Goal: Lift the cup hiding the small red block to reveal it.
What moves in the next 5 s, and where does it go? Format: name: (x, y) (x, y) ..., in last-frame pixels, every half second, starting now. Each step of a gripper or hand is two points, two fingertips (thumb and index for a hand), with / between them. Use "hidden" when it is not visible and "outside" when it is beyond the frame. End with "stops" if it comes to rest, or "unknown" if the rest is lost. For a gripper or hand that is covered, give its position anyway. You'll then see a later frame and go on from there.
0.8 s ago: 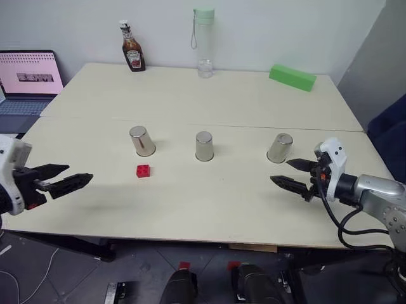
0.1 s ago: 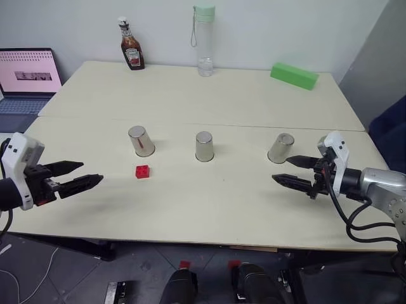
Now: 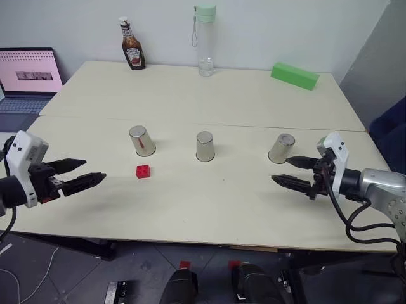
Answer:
steel cup: (142, 141) (142, 141) (142, 141) (140, 150) (138, 165) hidden hidden (206, 144) stops
steel cup: (204, 146) (204, 146) (204, 146) (204, 146) (195, 146) (172, 144) (150, 143) stops
left gripper: (87, 161)/(107, 174) (92, 160)/(112, 174) (95, 160)/(114, 174) (96, 161)/(115, 174) (95, 158)/(114, 172) (95, 157)/(113, 171) (94, 156)/(112, 170) (100, 155)/(118, 171) (137, 158)/(154, 177) (135, 160)/(154, 179) (136, 156)/(155, 176)
right gripper: (285, 160)/(271, 177) (284, 162)/(270, 179) (284, 162)/(270, 179) (284, 159)/(270, 177) (284, 158)/(270, 176) (284, 157)/(270, 175) (284, 156)/(270, 174) (283, 158)/(268, 175) (240, 149)/(221, 161) (219, 142)/(201, 153) (212, 139)/(196, 147)
hand on the left: outside outside (241, 99)/(223, 98) (186, 136)/(165, 129) (150, 170)/(126, 160) outside outside (234, 127)/(214, 122) outside outside (367, 133)/(360, 123)
hand on the right: outside outside outside (389, 124)/(380, 136) (349, 124)/(337, 135) (258, 130)/(241, 139) (168, 135)/(145, 142) (166, 42)/(144, 26) outside outside outside

